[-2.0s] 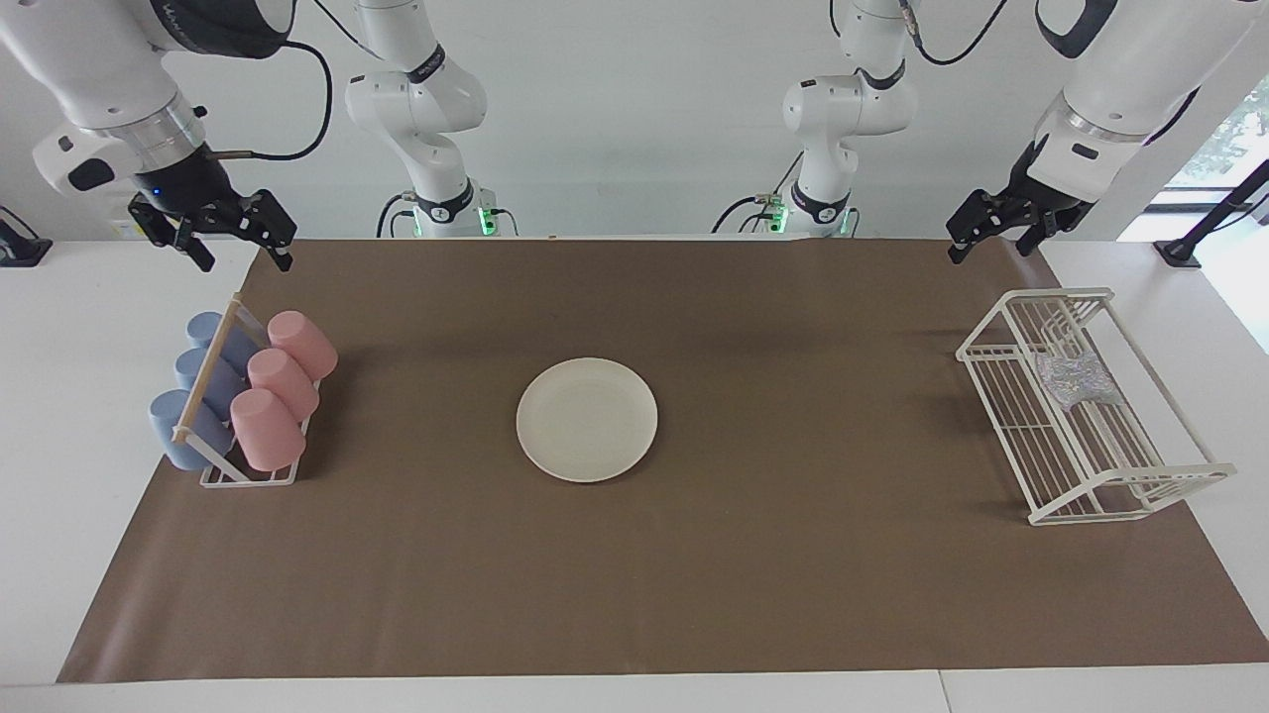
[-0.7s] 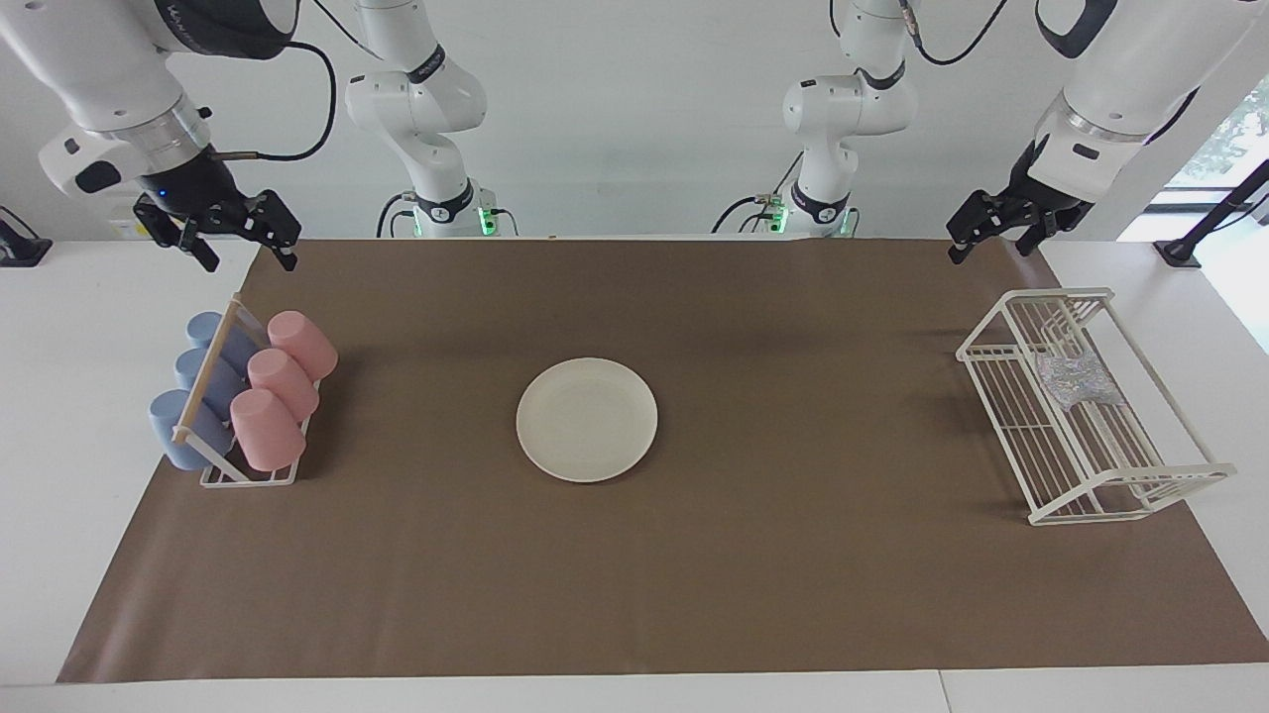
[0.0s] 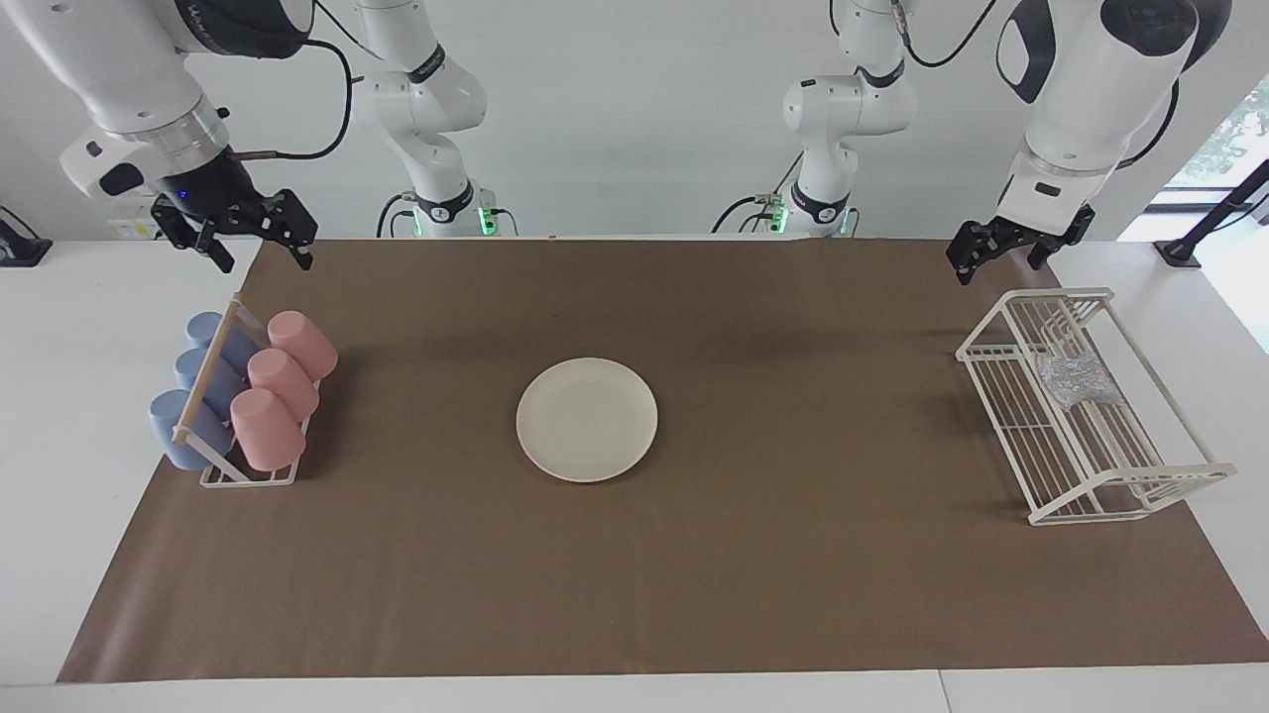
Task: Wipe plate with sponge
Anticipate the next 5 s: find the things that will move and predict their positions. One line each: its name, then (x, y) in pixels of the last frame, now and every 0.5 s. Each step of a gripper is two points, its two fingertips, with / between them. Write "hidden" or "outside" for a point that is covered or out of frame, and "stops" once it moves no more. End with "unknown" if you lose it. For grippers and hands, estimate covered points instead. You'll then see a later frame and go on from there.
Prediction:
silver sponge: (1077, 380) (1077, 380) (1077, 380) (1077, 380) (1077, 380) (1077, 380) (1080, 380) (1085, 379) (1058, 383) (1017, 389) (949, 396)
robot's left gripper: (972, 284)/(1039, 264) (972, 332)/(1039, 307) (999, 364)/(1065, 340) (1007, 387)/(1073, 365) (1019, 388)/(1081, 364) (1033, 385)/(1078, 366) (1053, 378)/(1063, 374) (1056, 377)/(1059, 376) (1070, 375)/(1072, 374) (1043, 369)/(1045, 368) (941, 377)/(943, 376)
robot's right gripper: (234, 266)/(307, 265) (250, 251)/(296, 281) (290, 244)/(298, 294) (295, 251)/(289, 303) (356, 254)/(362, 303) (381, 275)/(378, 325) (433, 278)/(424, 328) (469, 282)/(462, 332) stops

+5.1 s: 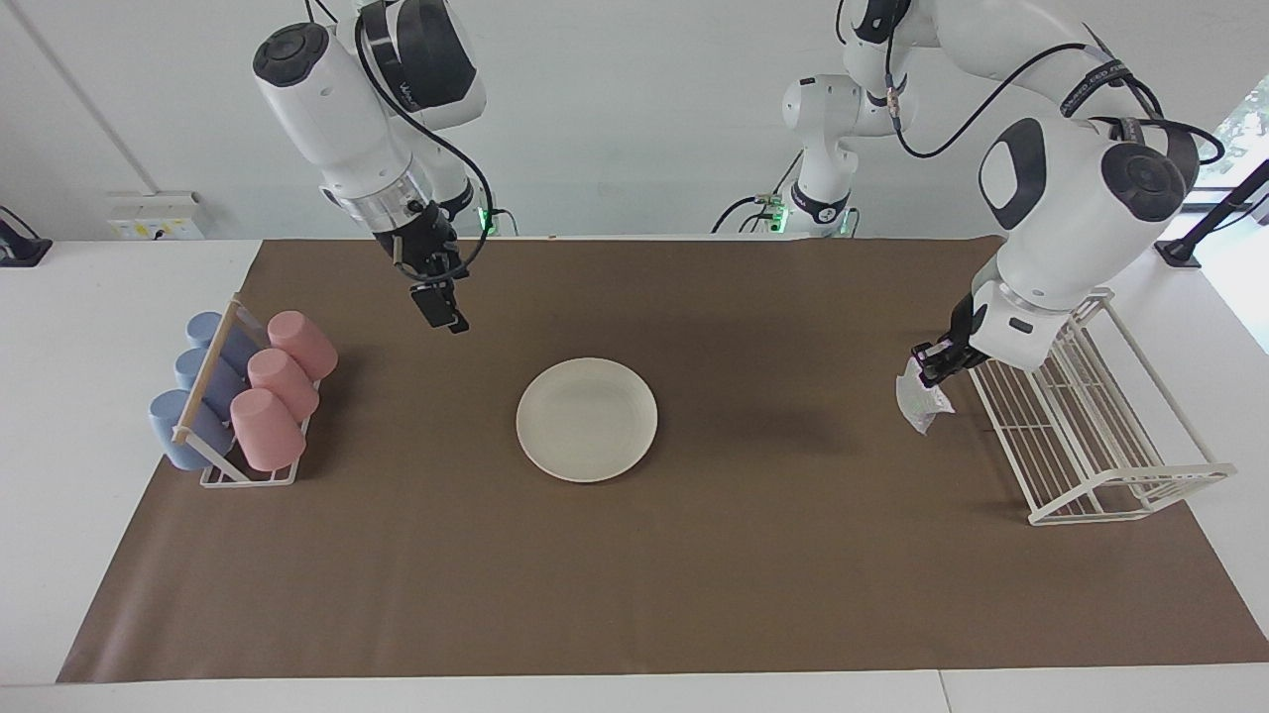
silver sponge: (922, 398) (877, 393) (823, 374) (781, 346) (758, 322) (742, 302) (740, 295) stops
robot's left gripper: (928, 379)/(931, 379) (882, 381)/(883, 380) (848, 355)/(849, 355) (807, 334)/(807, 335) (788, 306)/(789, 308) (773, 292)/(773, 293) (779, 282)/(779, 284) stops
robot's right gripper: (463, 281)/(462, 330) (494, 258)/(505, 306) (518, 246)/(527, 294) (567, 273)/(581, 324) (594, 277)/(611, 327) (663, 271)/(681, 319) (680, 270)/(690, 320) (699, 260)/(712, 309) (715, 270)/(728, 317) (727, 261)/(739, 306) (725, 264)/(737, 308)

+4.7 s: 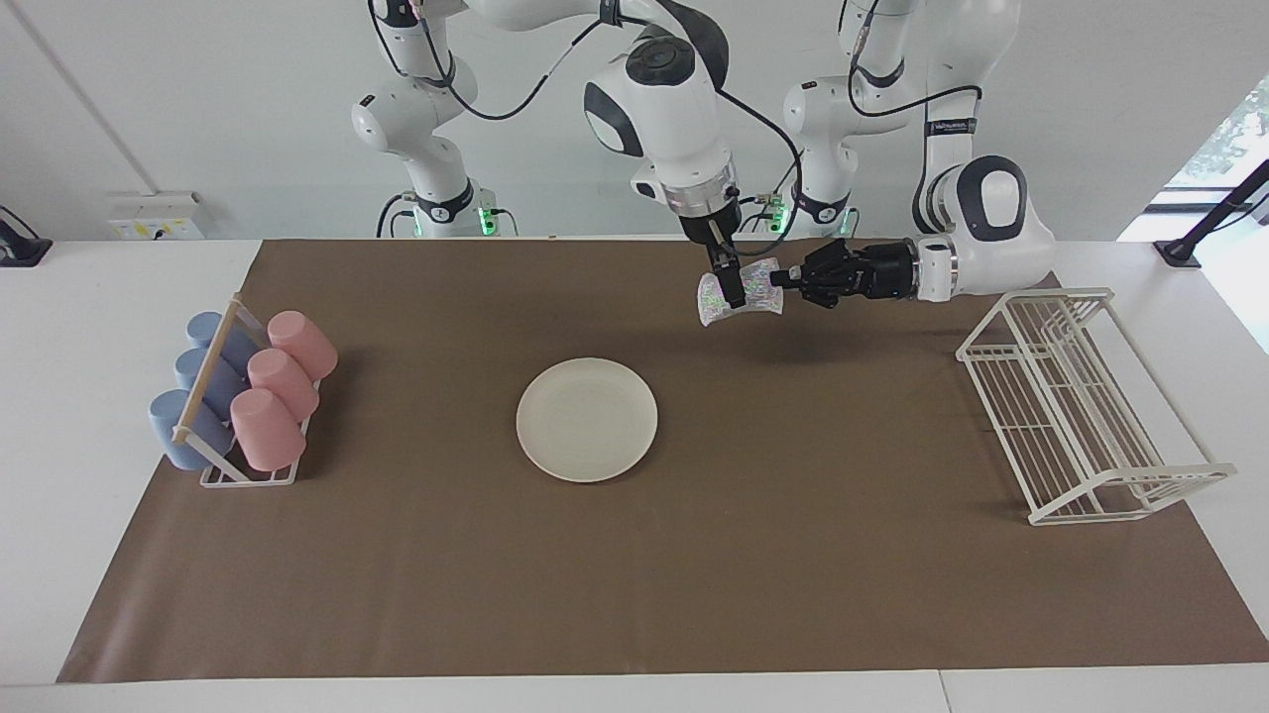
silver sponge: (740, 293) (740, 291) (738, 289) (736, 289) (733, 292) (727, 295) (642, 347) (560, 400) (565, 403) (560, 410) (550, 418)
robot's left gripper: (774, 280)/(774, 282) (774, 280)/(774, 281) (773, 278)/(773, 279) (772, 277)/(772, 278) (769, 276)/(769, 277) (777, 260)/(772, 291) (782, 257)/(776, 295) (781, 271)/(785, 307) (792, 277)/(810, 308) (825, 277)/(857, 301) (851, 276)/(901, 288)
robot's right gripper: (727, 262)/(739, 306) (723, 265)/(735, 308) (726, 273)/(735, 309) (730, 286)/(734, 302) (729, 292)/(731, 299) (722, 298)/(723, 303) (610, 362)/(609, 368) (556, 406)/(555, 412) (574, 396)/(574, 402) (553, 410)/(553, 415) (545, 419)/(544, 424)

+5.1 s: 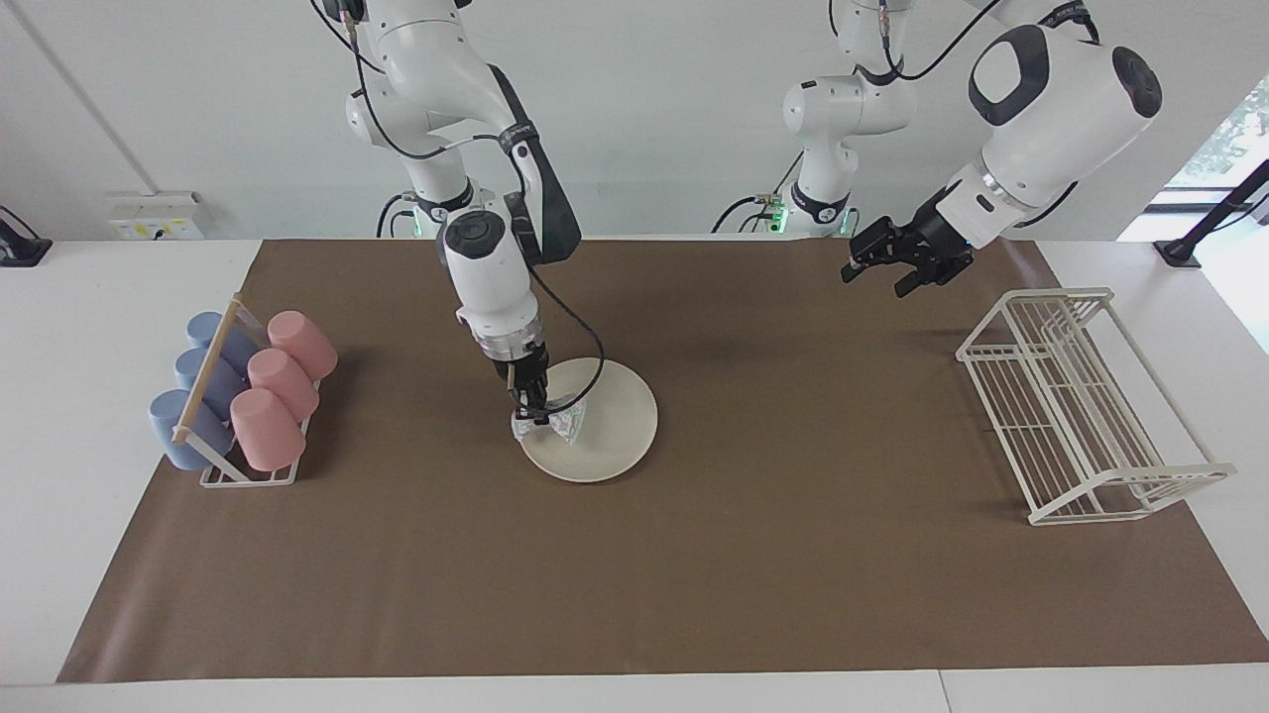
silver sponge: (547, 420) (561, 420) (594, 414) (615, 410) (615, 410) (615, 416) (619, 420) (624, 415) (583, 426) (529, 440) (530, 440)
robot's left gripper: (861, 273)/(915, 284) (916, 257)/(980, 258) (940, 236)/(1008, 234) (938, 229)/(1004, 229) stops
robot's right gripper: (548, 418)/(547, 424) (565, 422)/(565, 427) (592, 412)/(592, 417) (612, 412)/(611, 417) (611, 411)/(610, 416) (613, 417)/(612, 422) (615, 421)/(614, 426) (615, 416)/(615, 421) (582, 427)/(581, 432) (521, 439)/(519, 444) (549, 430)/(548, 435)

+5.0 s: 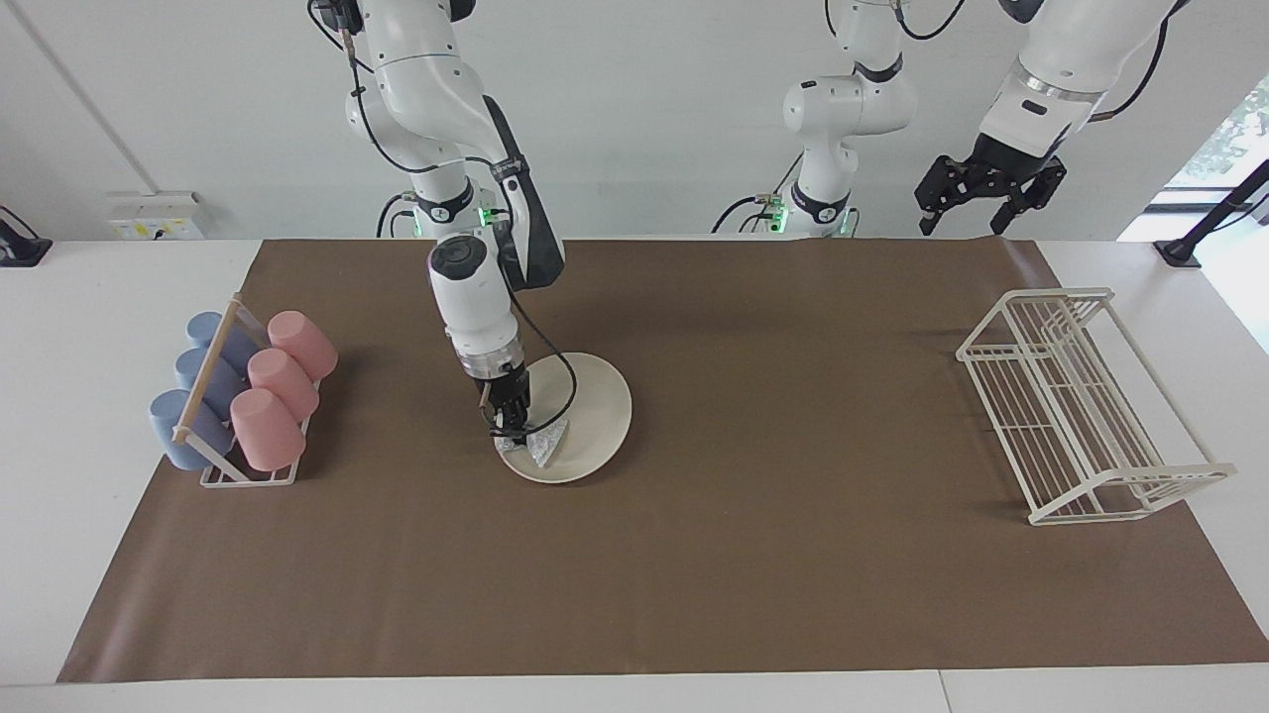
silver sponge: (529, 440) (592, 420) (608, 416) (565, 430) (556, 425) (559, 401) (622, 318) (686, 282) (712, 289) (723, 310) (721, 311)
robot's left gripper: (929, 229)/(995, 228) (929, 229)/(994, 228) (929, 229)/(994, 227) (930, 229)/(995, 227) (933, 229)/(998, 227) (932, 229)/(994, 229) (913, 246)/(953, 257) (878, 268)/(897, 292) (860, 301)/(862, 329) (814, 299)/(815, 330) (769, 297)/(771, 329)
robot's right gripper: (548, 431)/(547, 436) (598, 419)/(597, 423) (596, 422)/(595, 427) (560, 430)/(559, 435) (549, 425)/(548, 431) (561, 376)/(559, 382) (615, 317)/(614, 323) (689, 282)/(688, 287) (718, 302)/(717, 307) (717, 314)/(716, 320) (716, 315)/(716, 320)

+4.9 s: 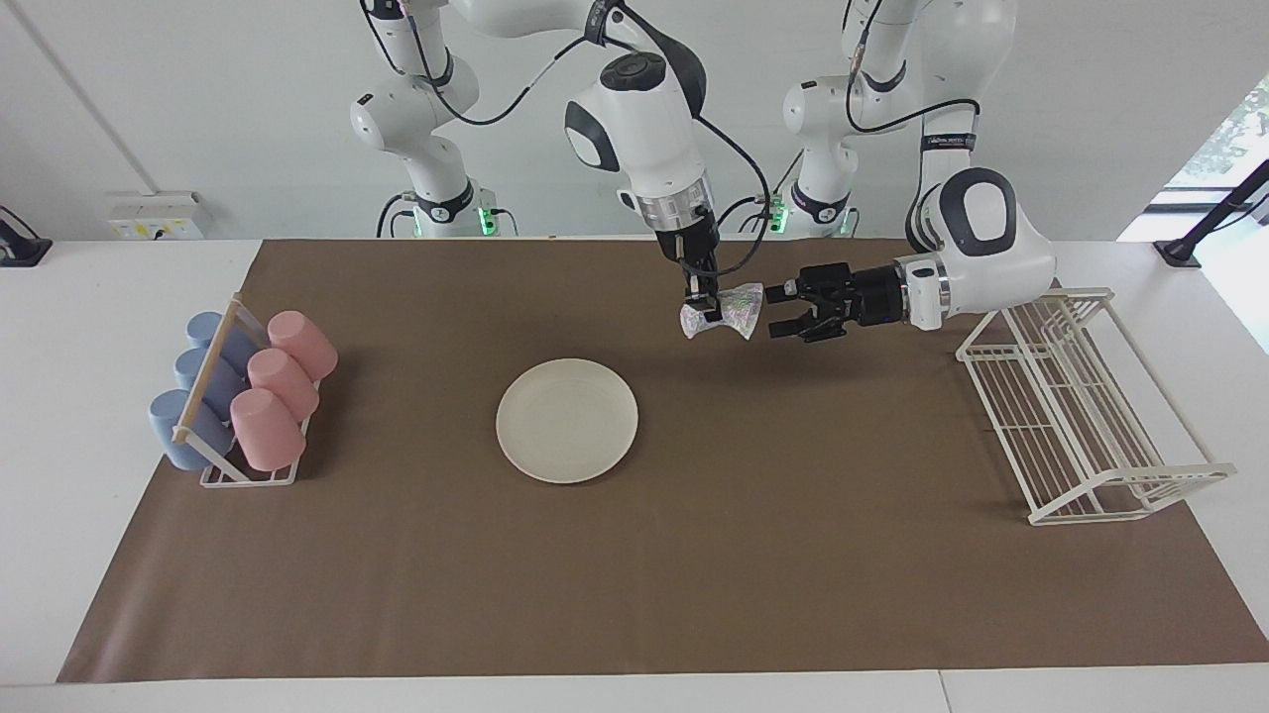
silver sponge: (722, 311) (718, 313) (716, 317) (716, 317) (716, 316) (727, 318) (764, 323) (804, 328) (850, 331) (893, 328) (989, 301)
robot's left gripper: (772, 297)/(774, 330) (751, 303)/(754, 326) (751, 309)/(752, 319) (751, 313)/(751, 314) (751, 313)/(751, 314) (759, 315)/(759, 315) (787, 319)/(788, 319) (828, 321)/(829, 321) (859, 321)/(860, 321) (915, 310)/(916, 310) (973, 291)/(974, 290)
robot's right gripper: (716, 315)/(716, 320) (715, 316)/(715, 321) (712, 319)/(711, 324) (711, 319)/(711, 325) (708, 308)/(706, 331) (668, 295)/(664, 341) (534, 312)/(526, 365) (359, 284)/(368, 334) (299, 271)/(333, 304) (312, 252)/(360, 275) (291, 254)/(345, 268)

